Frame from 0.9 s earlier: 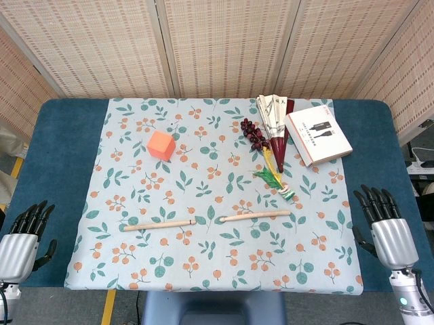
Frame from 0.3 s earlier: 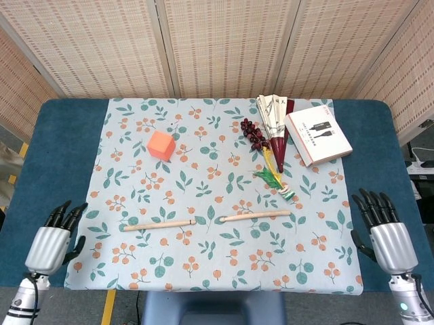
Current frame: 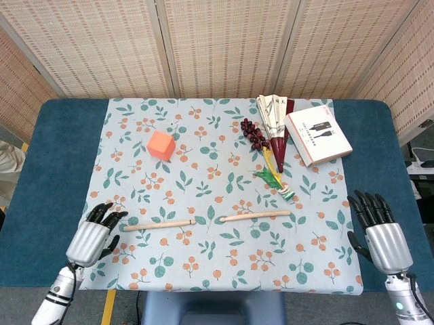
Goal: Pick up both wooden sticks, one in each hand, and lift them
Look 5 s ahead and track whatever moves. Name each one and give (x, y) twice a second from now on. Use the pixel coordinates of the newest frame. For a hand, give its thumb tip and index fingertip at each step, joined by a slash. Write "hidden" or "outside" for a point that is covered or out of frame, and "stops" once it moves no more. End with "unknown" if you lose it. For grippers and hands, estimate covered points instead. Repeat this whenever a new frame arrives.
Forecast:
wooden drumstick with dark ring: (159, 225) (159, 225) (159, 225) (159, 225) (159, 223) (165, 223) (141, 211) (136, 209) (137, 209) (131, 208) (131, 205)
left robot hand: (118, 236)/(127, 213) (150, 234)/(158, 215) (151, 231)/(159, 213) (152, 230)/(157, 217) (151, 229)/(155, 216) (154, 227)/(158, 215) (131, 217)/(132, 205) (125, 215)/(126, 204) (126, 215)/(128, 204) (122, 214)/(123, 203) (123, 212)/(124, 201)
right robot hand: (349, 232)/(348, 196) (349, 230)/(348, 194) (352, 230)/(350, 194) (353, 231)/(351, 195) (352, 232)/(350, 196) (338, 228)/(333, 194) (292, 217)/(279, 192) (279, 220)/(269, 204) (275, 221)/(267, 206) (274, 220)/(266, 207) (268, 218)/(261, 205)

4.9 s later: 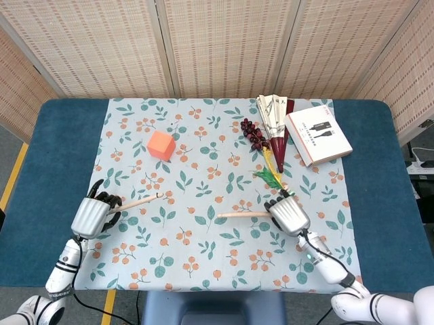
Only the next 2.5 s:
wooden drumstick with dark ring: (128, 206) (144, 201) (159, 202) (162, 204) (160, 202) (159, 201)
plain wooden drumstick: (254, 214) (233, 213) (222, 210) (224, 203) (227, 202) (229, 204)
left robot hand: (119, 213)/(121, 202) (138, 208)/(139, 197) (152, 209)/(153, 198) (154, 211)/(155, 200) (151, 209)/(153, 198) (150, 208)/(151, 197)
right robot hand: (273, 219)/(265, 205) (252, 217)/(246, 205) (241, 214)/(236, 202) (242, 209)/(237, 197) (244, 208)/(240, 196) (245, 209)/(241, 198)

